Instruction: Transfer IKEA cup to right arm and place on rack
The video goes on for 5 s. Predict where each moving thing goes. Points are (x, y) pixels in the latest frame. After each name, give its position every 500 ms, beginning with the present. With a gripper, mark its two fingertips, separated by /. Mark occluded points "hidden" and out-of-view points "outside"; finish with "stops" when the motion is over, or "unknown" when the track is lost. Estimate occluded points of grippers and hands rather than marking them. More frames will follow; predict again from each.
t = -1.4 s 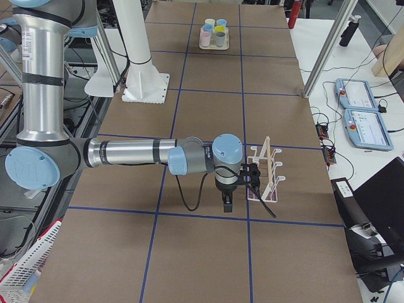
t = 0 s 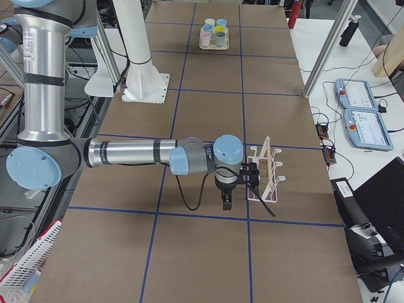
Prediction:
light blue cup: (222, 25) (222, 25) (222, 25) (222, 25) (222, 25) (222, 25) (222, 25) (224, 22) (227, 18) (236, 15) (247, 12)
robot's left gripper: outside (221, 4)/(221, 8) (223, 9)/(223, 14) (224, 13)/(223, 18) (222, 16)/(221, 21) (221, 18)/(221, 22) (221, 21)/(220, 22) (221, 21)/(221, 21) (224, 15)/(224, 15) (234, 6)/(234, 7) (245, 1)/(245, 2)
robot's right gripper: (225, 184)/(226, 206) (223, 180)/(226, 201) (223, 178)/(227, 199) (223, 178)/(227, 198) (223, 178)/(227, 198) (222, 177)/(226, 197) (222, 177)/(226, 197) (222, 176)/(227, 196) (222, 173)/(226, 193) (223, 168)/(228, 188) (230, 156)/(236, 175)

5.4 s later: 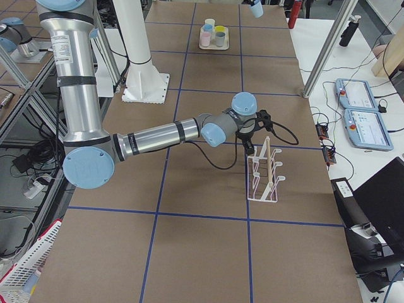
light blue cup: (256, 9) (259, 18) (253, 25) (245, 31) (237, 33) (230, 29) (223, 25) stops
robot's left gripper: (251, 5)/(252, 5) (254, 14)/(254, 14) (246, 25)/(247, 25) (237, 32)/(237, 32) (230, 30)/(230, 30) (220, 26)/(220, 26) (216, 25)/(216, 25) stops
robot's right gripper: (241, 136)/(248, 152) (247, 110)/(252, 127) (238, 87)/(241, 105) (231, 67)/(236, 85) (227, 50)/(230, 68) (226, 40)/(226, 57) (224, 32)/(223, 48) (223, 27)/(220, 42) (223, 26)/(220, 40) (222, 24)/(219, 38) (221, 23)/(218, 36)

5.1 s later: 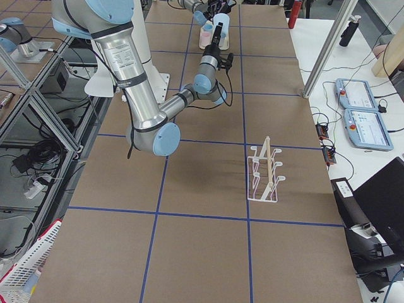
light blue cup: (221, 23) (221, 25) (220, 27) (225, 40) (236, 64) (246, 87) (255, 110) (261, 137) (261, 156) (255, 165) (249, 173)
robot's left gripper: (214, 24)/(215, 24) (214, 24)/(214, 24) (209, 24)/(220, 19) (217, 20)/(231, 10) (228, 22)/(239, 13) (237, 18)/(245, 11) stops
robot's right gripper: (221, 23)/(218, 36) (221, 24)/(219, 34) (220, 26)/(218, 35) (221, 36)/(221, 46) (231, 61)/(233, 73) (245, 81)/(248, 94) (257, 103)/(261, 117) (259, 133)/(262, 149) (259, 150)/(261, 165) (257, 158)/(260, 173) (249, 163)/(252, 178)

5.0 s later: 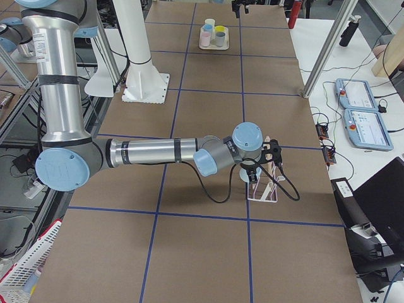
light blue cup: (249, 174) (252, 171) (252, 173) (252, 175) (255, 177) stops
robot's left gripper: (237, 18)/(246, 13) (237, 18)/(246, 13) (237, 18)/(246, 14) (237, 18)/(246, 14) (237, 18)/(246, 14) (237, 18)/(246, 14) (237, 18)/(245, 14) (237, 18)/(245, 14) (232, 17)/(236, 16) (224, 12)/(225, 14) (212, 9)/(213, 14)
robot's right gripper: (249, 163)/(252, 178) (252, 161)/(255, 176) (253, 163)/(257, 178) (251, 166)/(255, 179) (254, 167)/(259, 180) (256, 171)/(262, 183) (256, 170)/(262, 182) (253, 161)/(261, 178) (250, 157)/(258, 176) (249, 156)/(257, 174) (248, 154)/(257, 172)

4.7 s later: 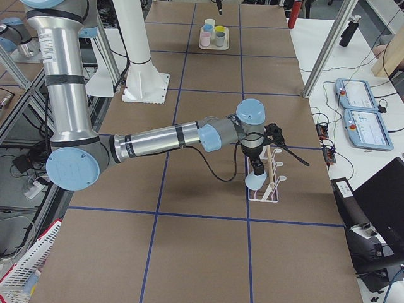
cream white cup: (210, 25) (210, 25) (210, 25) (210, 25) (210, 24) (210, 23) (210, 21) (218, 14) (225, 12) (230, 17) (235, 21)
robot's left gripper: (219, 11)/(220, 14) (209, 8)/(209, 13) (210, 10)/(211, 16) (210, 15)/(210, 21) (209, 20)/(209, 23) (207, 22)/(207, 22) (209, 18)/(209, 19) (214, 10)/(214, 11) (225, 5)/(225, 5) (236, 5)/(236, 5) (232, 19)/(232, 19)
robot's right gripper: (249, 155)/(257, 173) (248, 153)/(256, 171) (248, 153)/(256, 171) (247, 153)/(256, 171) (247, 153)/(255, 171) (246, 152)/(254, 170) (245, 150)/(254, 168) (245, 140)/(252, 157) (247, 117)/(252, 134) (246, 89)/(248, 106) (239, 63)/(238, 81)

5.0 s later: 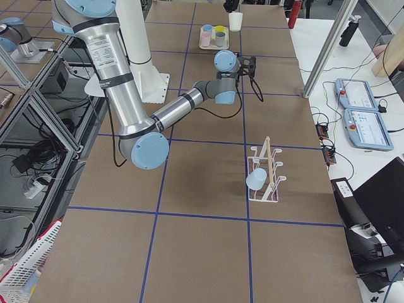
cream white cup: (235, 21) (233, 20) (230, 19) (228, 18) (225, 17) (222, 16) stops
robot's left gripper: (232, 19)/(232, 19) (227, 24)/(227, 24) (227, 21)/(227, 20) (221, 22)/(221, 22) (218, 20)/(219, 20) (217, 21)/(217, 21) (216, 20)/(216, 20) (215, 21)/(215, 20) (215, 21)/(215, 20) (215, 21)/(216, 20) (212, 22)/(218, 17)
robot's right gripper: (239, 63)/(238, 81) (234, 43)/(232, 62) (228, 27)/(225, 45) (223, 17)/(219, 34) (222, 16)/(219, 33) (222, 14)/(219, 31) stops

